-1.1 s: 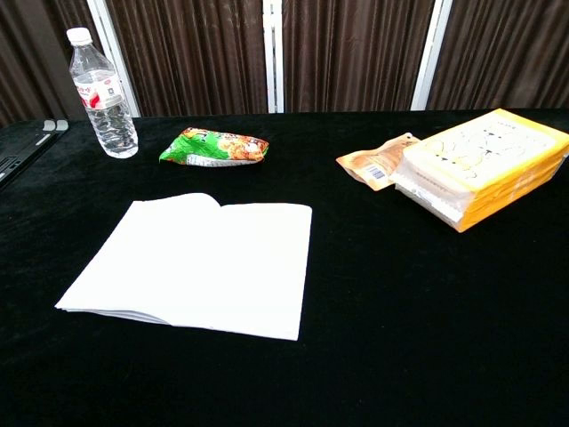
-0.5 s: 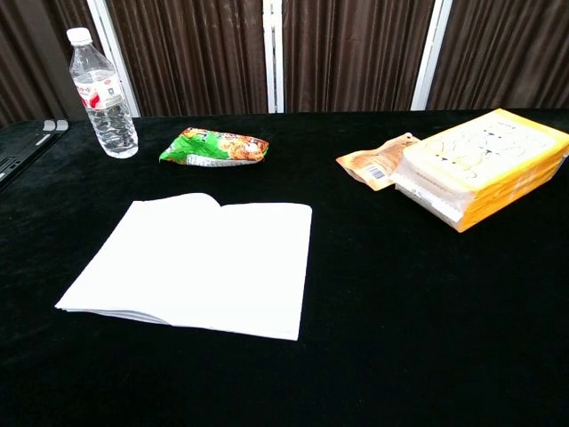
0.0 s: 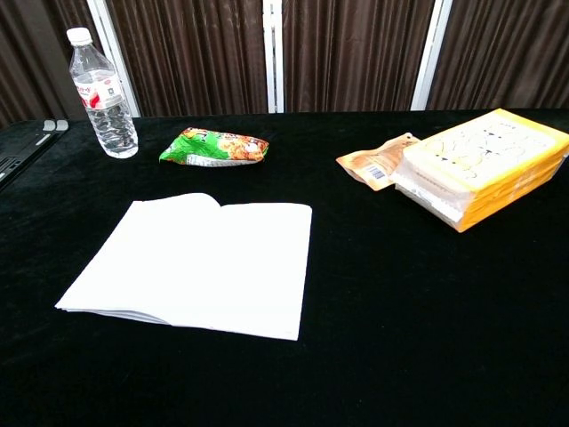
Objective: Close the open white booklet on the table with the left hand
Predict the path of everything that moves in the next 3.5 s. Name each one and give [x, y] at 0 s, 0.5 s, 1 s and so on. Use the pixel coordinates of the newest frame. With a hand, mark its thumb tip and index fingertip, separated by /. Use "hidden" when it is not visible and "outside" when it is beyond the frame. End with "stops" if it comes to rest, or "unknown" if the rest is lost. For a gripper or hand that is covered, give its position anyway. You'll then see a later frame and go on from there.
white booklet: [201, 264] [201, 264] [201, 264] [202, 263] [205, 255] [217, 245] [250, 265] [250, 265]
left robot hand: outside [41, 304]/[93, 202] [96, 314]/[146, 220] [100, 312]/[148, 226] [104, 285]/[151, 216] [131, 245]/[179, 176] [144, 229]/[194, 139] [20, 256]/[57, 127]

